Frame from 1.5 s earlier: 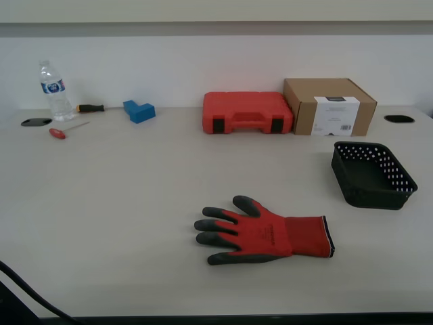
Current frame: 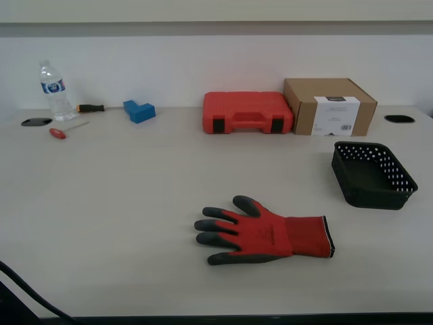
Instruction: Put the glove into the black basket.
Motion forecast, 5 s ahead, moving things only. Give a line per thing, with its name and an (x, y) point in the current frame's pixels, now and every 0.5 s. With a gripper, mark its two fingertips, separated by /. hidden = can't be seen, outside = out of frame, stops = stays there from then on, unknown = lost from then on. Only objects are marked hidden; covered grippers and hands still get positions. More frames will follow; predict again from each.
red and black glove: (264, 234) (264, 234) (264, 234) (264, 234) (264, 234) (264, 234) (264, 233) (264, 233) (271, 227) (310, 202) (349, 177)
robot's right gripper: outside (356, 43)/(356, 43) (317, 101)/(317, 101) (324, 175)/(324, 175) (295, 190)/(296, 190) (273, 184)/(289, 178) (271, 212)/(287, 203) (272, 240)/(281, 232) (263, 204)/(263, 204) (290, 96)/(291, 96) (385, 117)/(385, 117)

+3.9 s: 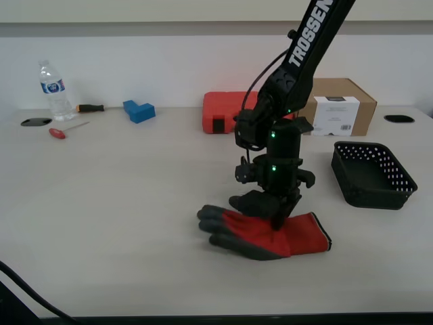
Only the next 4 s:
red and black glove: (264, 232) (303, 207) (342, 182) (373, 161) (372, 162) (372, 167) stops
robot's right gripper: (273, 226)/(273, 226) (273, 109)/(274, 109) (387, 94)/(387, 94) (374, 151)/(375, 151) (373, 150)/(381, 151) (376, 113)/(389, 114) stops

